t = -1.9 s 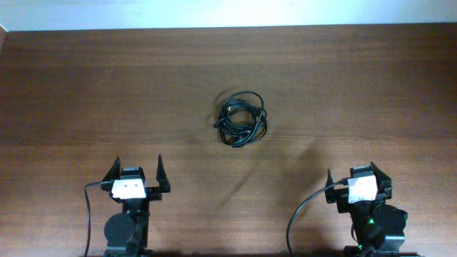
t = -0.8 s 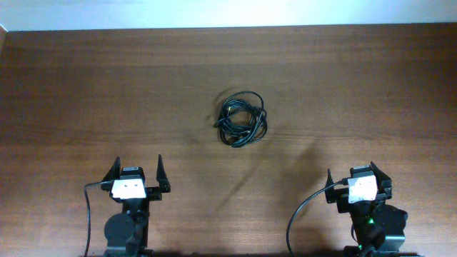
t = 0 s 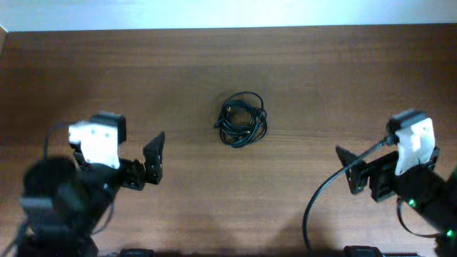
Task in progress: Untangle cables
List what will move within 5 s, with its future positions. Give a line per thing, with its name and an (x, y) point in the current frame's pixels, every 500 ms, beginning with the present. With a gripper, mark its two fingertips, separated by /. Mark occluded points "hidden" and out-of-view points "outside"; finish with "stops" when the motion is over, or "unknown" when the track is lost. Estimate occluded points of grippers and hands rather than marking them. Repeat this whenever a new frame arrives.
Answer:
black cable one: (241, 119) (241, 119) (241, 119) (241, 119) (241, 119) (251, 84) (264, 70) (309, 72) (435, 126) (413, 131) (413, 131)
black cable two: (241, 121) (241, 121) (241, 121) (241, 121) (241, 121) (258, 96) (261, 132) (265, 138) stops
black cable with silver plugs: (241, 123) (241, 123) (241, 123) (241, 123) (241, 123) (260, 101) (268, 128) (268, 137) stops
robot's left gripper: (115, 125)/(162, 134) (118, 131)/(166, 147) (128, 106)/(169, 109) (173, 86)/(203, 100) (181, 85)/(209, 105) (175, 85)/(206, 108) (188, 85)/(213, 110) (219, 85)/(235, 114) (193, 85)/(221, 114) (187, 93)/(217, 124) (186, 95)/(217, 124)
robot's right gripper: (340, 149)/(386, 128) (329, 162)/(368, 136) (321, 107)/(355, 95) (268, 99)/(296, 102) (253, 114)/(253, 114) (270, 53)/(270, 53) outside outside outside outside (321, 68)/(354, 60)

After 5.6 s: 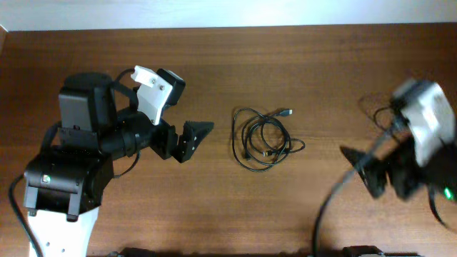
black cable two: (265, 138) (265, 138) (265, 138) (263, 138) (266, 93) (260, 80) (241, 82) (275, 82) (321, 84) (367, 87) (403, 89)
black cable with silver plugs: (268, 137) (268, 137) (268, 137) (269, 136) (265, 92) (253, 81) (228, 88) (200, 151) (206, 145) (212, 139) (216, 134)
robot's left gripper: (179, 99)/(212, 125) (178, 98)/(211, 124) (178, 98)/(211, 124) (178, 95)/(211, 122) (167, 93)/(204, 116) (192, 83)/(221, 108) (202, 87)/(202, 87) (172, 87)/(175, 88) (170, 93)/(203, 115) (186, 96)/(214, 121) (186, 95)/(215, 119)
robot's right gripper: (342, 144)/(387, 107) (304, 155)/(332, 138) (295, 136)/(313, 123) (291, 141)/(291, 141) (287, 73)/(287, 73) (271, 23)/(271, 23) (255, 16)/(255, 16) outside outside outside (398, 86)/(432, 97)

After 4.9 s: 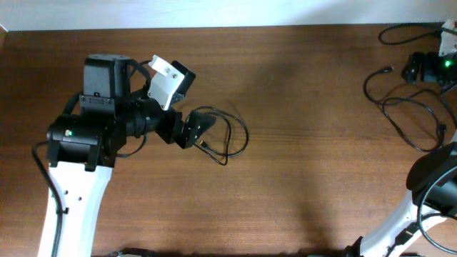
black cable one: (418, 126) hidden hidden (449, 87) hidden hidden hidden (449, 87) stops
black cable two: (403, 89) hidden hidden (450, 74) hidden hidden hidden (450, 74) stops
black cable with silver plugs: (216, 134) (216, 134) (216, 134) (216, 134) (219, 130) (232, 112) (246, 93) (297, 73) (407, 51) (442, 107) (445, 128)
robot's left gripper: (186, 96)/(215, 120) (186, 96)/(215, 120) (186, 98)/(215, 119) (183, 84)/(215, 101) (143, 73)/(185, 91) (77, 63)/(128, 62) (92, 64)/(139, 67) (94, 70)/(141, 72) (114, 61)/(154, 64) (167, 47)/(207, 63) (162, 48)/(203, 62)
robot's right gripper: (404, 75)/(440, 79) (392, 105)/(394, 113) outside outside (324, 16)/(362, 15) (222, 144)/(240, 123) (207, 161)/(207, 161) outside outside outside outside

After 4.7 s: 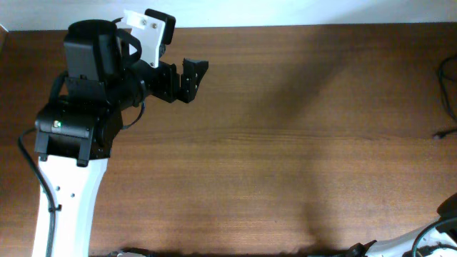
robot's left gripper: (167, 49)/(207, 64) (160, 50)/(202, 64) (152, 58)/(189, 68) (176, 96)/(203, 109) (127, 120)/(170, 127) (124, 120)/(170, 127) (93, 76)/(152, 85) (104, 174)/(151, 183) (66, 136)/(122, 132) (83, 153)/(129, 145) (110, 160)/(150, 156)
robot's right gripper: outside outside/(435, 1) (244, 65)/(278, 40) (348, 138)/(406, 112) (303, 108)/(350, 100) (288, 107)/(331, 99) (273, 126)/(307, 115) stops

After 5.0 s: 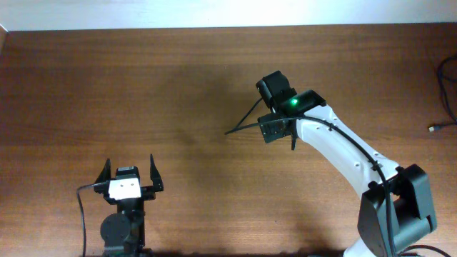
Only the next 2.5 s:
robot's right gripper: (273, 130)/(306, 119) (273, 129)/(305, 117) (368, 114)/(416, 121) (341, 151)/(381, 150) (340, 154)/(379, 157) (340, 154)/(379, 157)

